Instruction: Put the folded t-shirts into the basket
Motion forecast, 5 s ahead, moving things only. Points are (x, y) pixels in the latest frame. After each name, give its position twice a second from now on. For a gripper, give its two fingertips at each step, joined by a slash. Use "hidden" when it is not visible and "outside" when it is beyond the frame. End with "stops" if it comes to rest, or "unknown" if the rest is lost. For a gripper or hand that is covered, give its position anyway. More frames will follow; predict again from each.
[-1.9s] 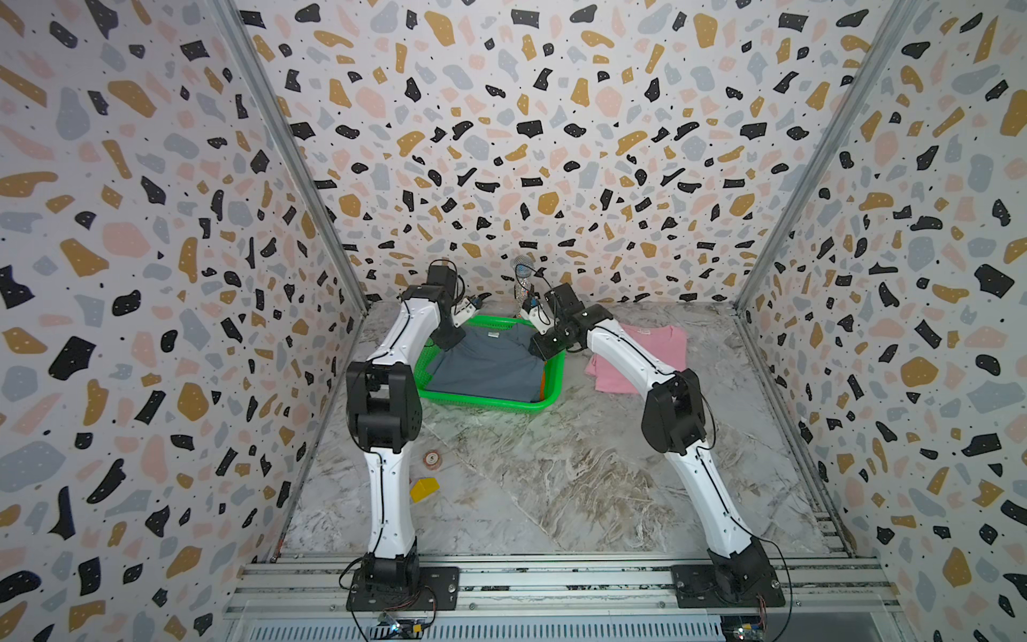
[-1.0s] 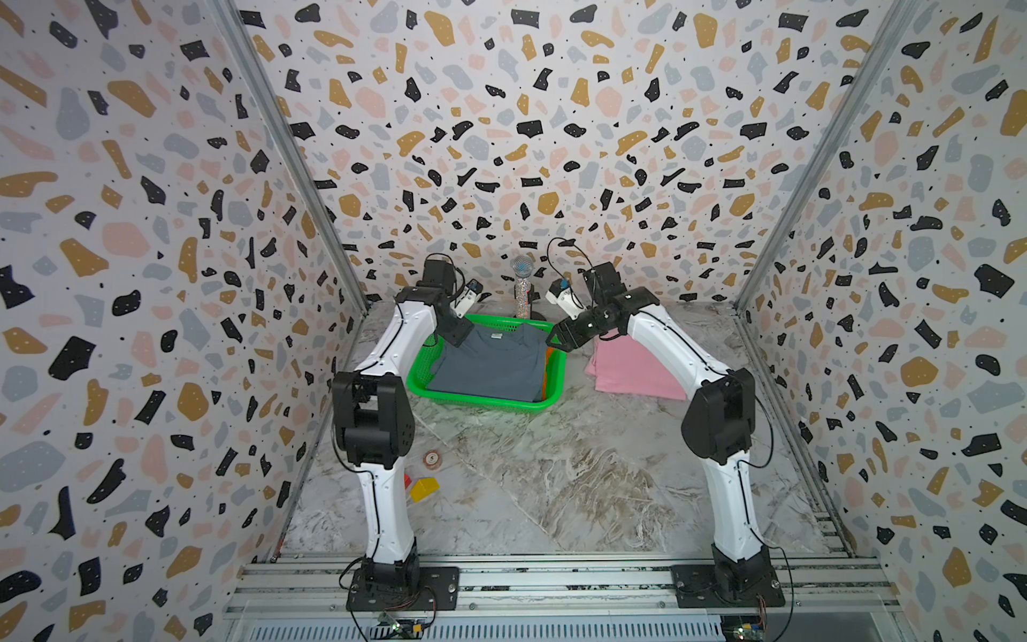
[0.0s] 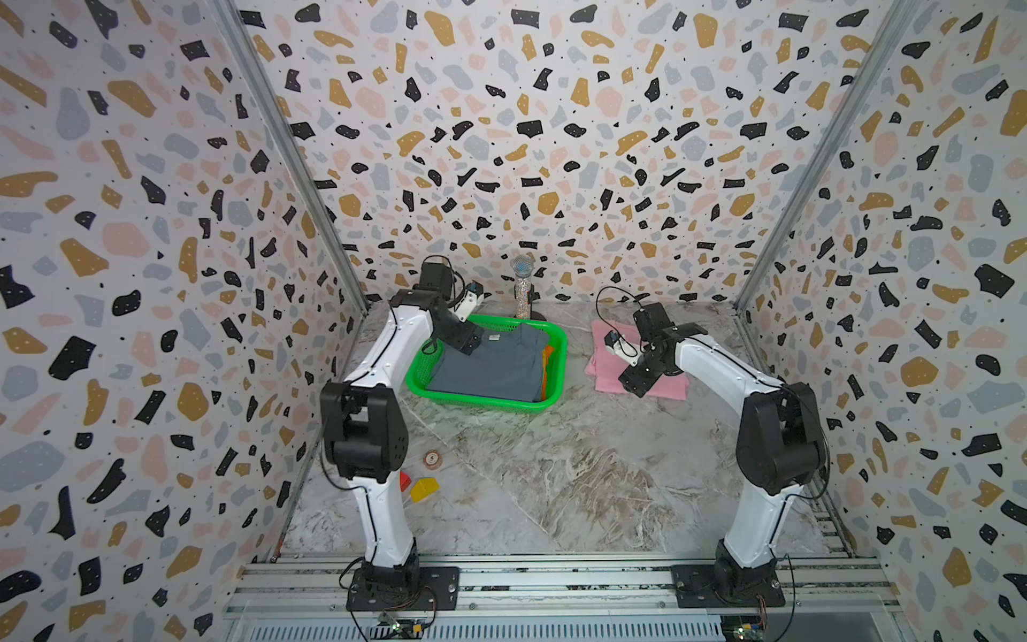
pink folded t-shirt: (639, 361) (639, 361) (639, 361) (644, 384) (648, 458) (619, 483) (608, 470) (614, 466) stops
left gripper: (470, 355)/(483, 340) (468, 391)/(482, 375) (467, 407)/(483, 390) (467, 411)/(483, 393) (464, 411)/(480, 393) (460, 411)/(476, 393) (459, 411)/(475, 393) (473, 425)/(494, 407) (507, 472)/(536, 461) (533, 489)/(562, 484) (552, 504)/(581, 504)
right gripper: (621, 384)/(639, 396) (617, 392)/(636, 402) (618, 389)/(637, 399) (632, 414)/(654, 424) (632, 492)/(658, 492) (592, 517)/(621, 512) (593, 521)/(619, 511) (623, 509)/(652, 503) (638, 456)/(666, 463) (649, 417)/(663, 429) (650, 417)/(663, 429)

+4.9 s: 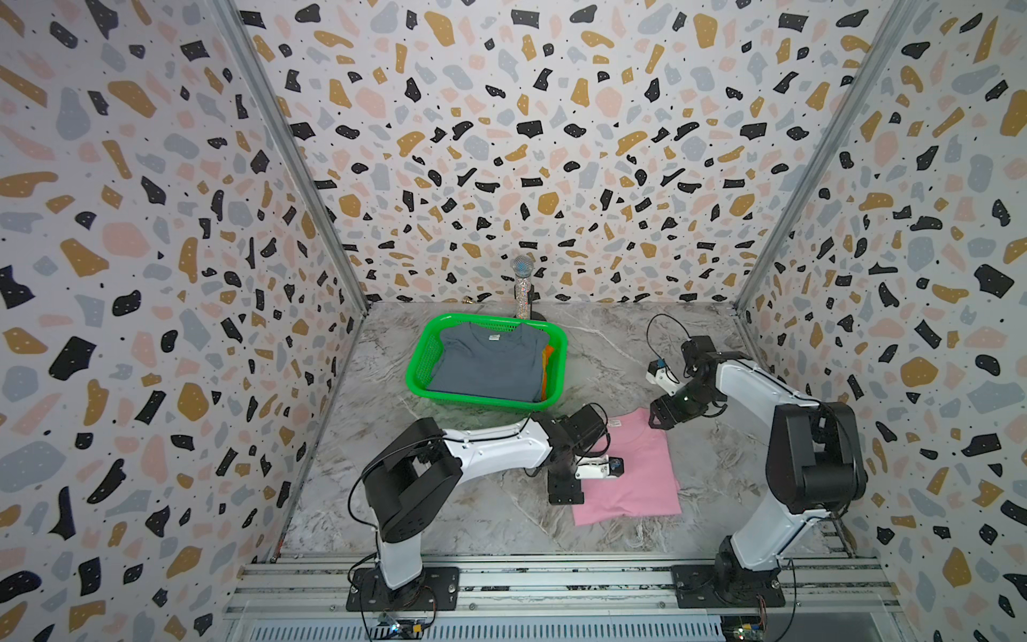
left gripper: (552, 502)/(581, 502) (552, 510)/(582, 513) (537, 472)/(564, 466) (542, 450)/(567, 440) (554, 461)/(578, 451) (556, 462)/(580, 452) (558, 479)/(583, 472) (553, 474)/(579, 466) (557, 470)/(577, 463) (563, 468)/(574, 463) (553, 462)/(561, 458)
right gripper: (650, 417)/(663, 429) (649, 417)/(663, 429) (648, 417)/(663, 429) (648, 417)/(663, 429) (648, 417)/(663, 429) (648, 417)/(663, 429) (648, 417)/(663, 429) (648, 419)/(663, 430) (643, 420)/(656, 431) (639, 423)/(648, 432) (631, 419)/(637, 425)

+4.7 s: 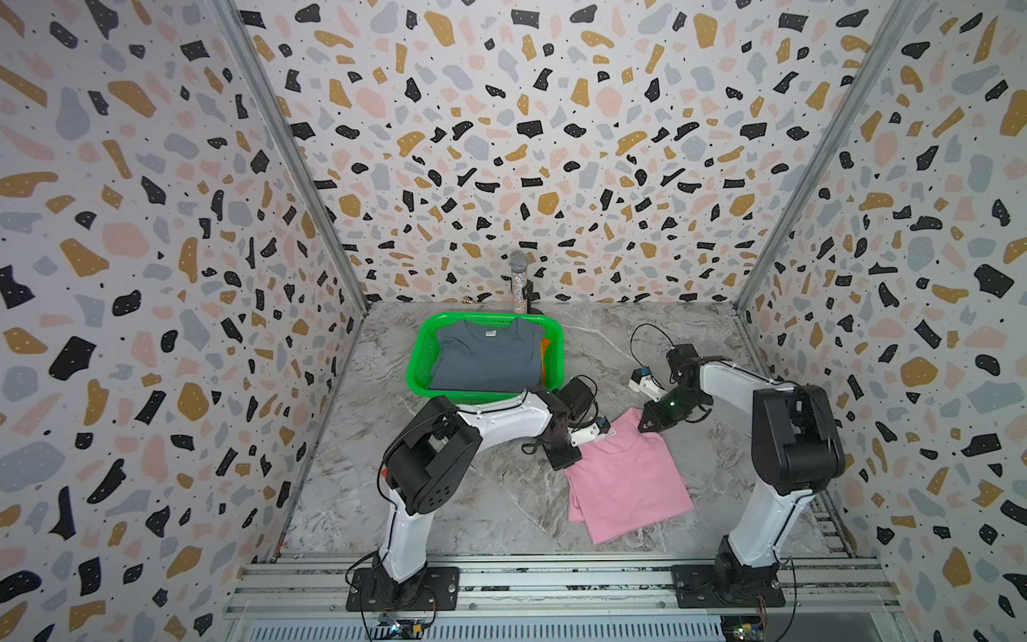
pink folded t-shirt: (627, 477) (604, 462) (580, 447) (552, 429) (507, 402) (487, 383) (486, 374) (487, 369) (488, 364) (488, 357) (488, 355)
left gripper: (565, 467)/(573, 464) (542, 457)/(550, 454) (519, 446)/(527, 443) (492, 432)/(500, 429) (447, 401)/(455, 398) (432, 375)/(440, 371) (437, 357)/(445, 353) (442, 350)/(450, 347) (446, 347)/(454, 343) stops
right gripper: (639, 425)/(645, 432) (624, 413)/(630, 419) (610, 400)/(615, 407) (590, 386)/(594, 392) (545, 364)/(550, 370) (531, 346)/(536, 353) (530, 335)/(535, 341) stops

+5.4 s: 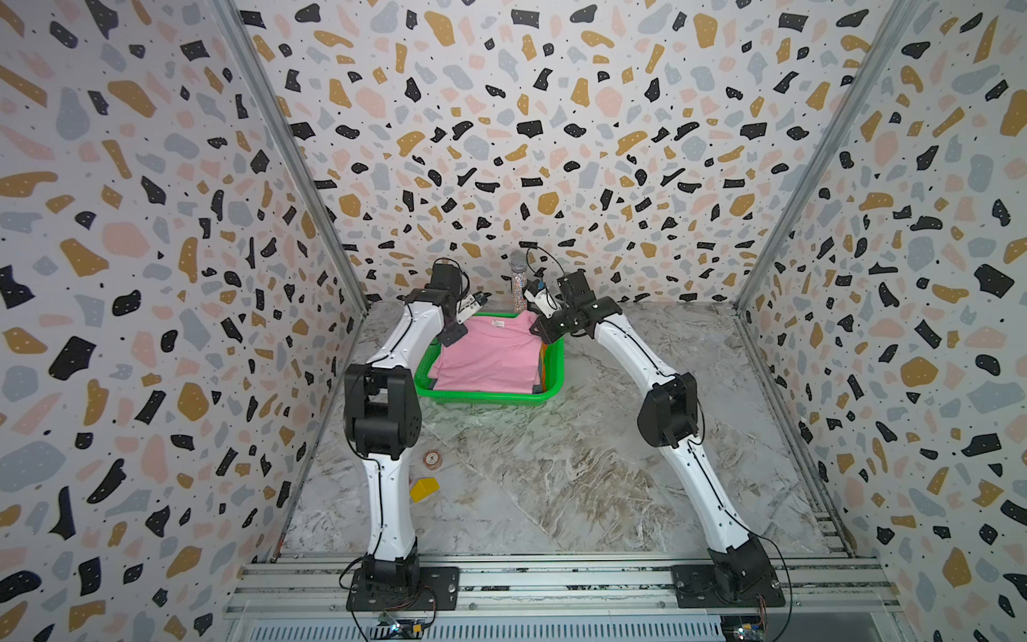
left gripper: (449, 343)/(461, 337) (444, 347)/(461, 335) (455, 351)/(469, 338) (465, 354)/(478, 340) (457, 351)/(472, 334) (444, 398)/(459, 377) (435, 432)/(440, 404) (452, 445)/(456, 412) (455, 436)/(456, 406) stops
right gripper: (531, 327)/(541, 339) (547, 332)/(562, 345) (588, 371)/(607, 385) (629, 410)/(653, 424) (650, 414)/(672, 432) (688, 404)/(704, 427) (703, 398)/(704, 425) (685, 409)/(685, 435) (681, 400)/(680, 428) stops

